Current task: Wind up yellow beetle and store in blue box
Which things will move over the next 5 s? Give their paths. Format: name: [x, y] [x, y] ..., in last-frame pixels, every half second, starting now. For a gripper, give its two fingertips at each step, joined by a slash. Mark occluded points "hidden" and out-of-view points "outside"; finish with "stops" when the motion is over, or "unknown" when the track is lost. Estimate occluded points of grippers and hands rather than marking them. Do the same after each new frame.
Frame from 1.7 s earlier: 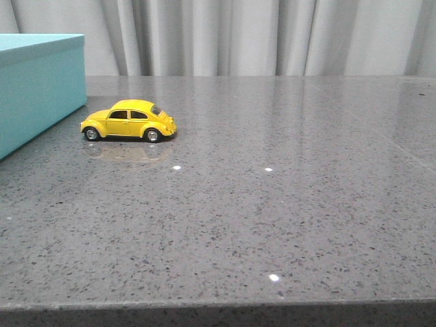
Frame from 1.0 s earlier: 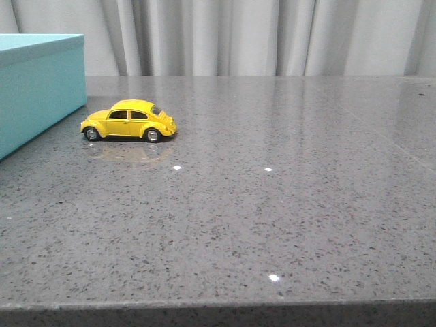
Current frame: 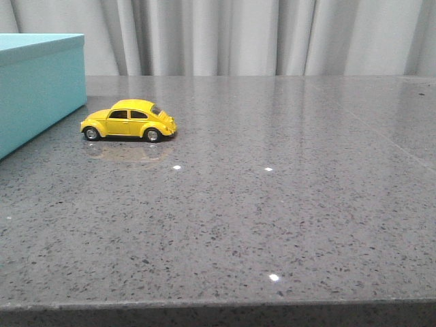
robot's right gripper: outside outside outside outside outside outside outside/[219, 4] [69, 31]/[127, 32] [75, 63]/[129, 64] [73, 89]/[126, 88] [83, 87]/[135, 87]

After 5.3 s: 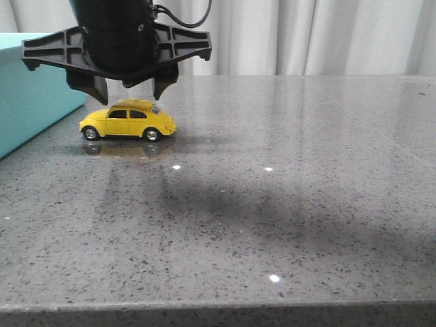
yellow toy beetle car: [129, 121] [133, 122] [137, 122] [165, 122] [220, 123] [293, 125] [312, 125] [185, 121] [99, 117] [82, 116] [82, 116]
robot's right gripper: [88, 87]/[130, 87] [86, 95]/[126, 95] [98, 99]/[137, 97] [125, 102]/[162, 100] [183, 108]/[219, 106] [259, 110]/[295, 107] [291, 98]/[330, 94] [311, 7]/[353, 10] outside outside outside

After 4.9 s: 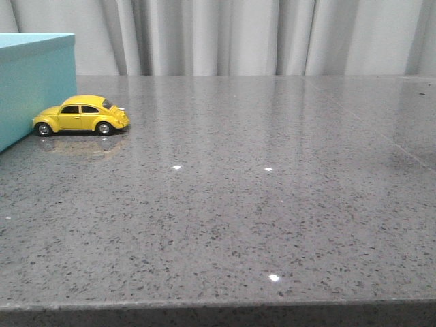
yellow toy beetle car: [82, 116] [82, 116] [82, 116] [82, 116] [82, 116] [82, 116] [82, 116] [88, 110] [112, 86] hidden hidden
robot's left gripper: outside outside outside outside [75, 39]/[79, 53] [91, 85]/[94, 99] [95, 103]/[96, 119] [93, 109]/[94, 119] [127, 38]/[132, 44] outside outside

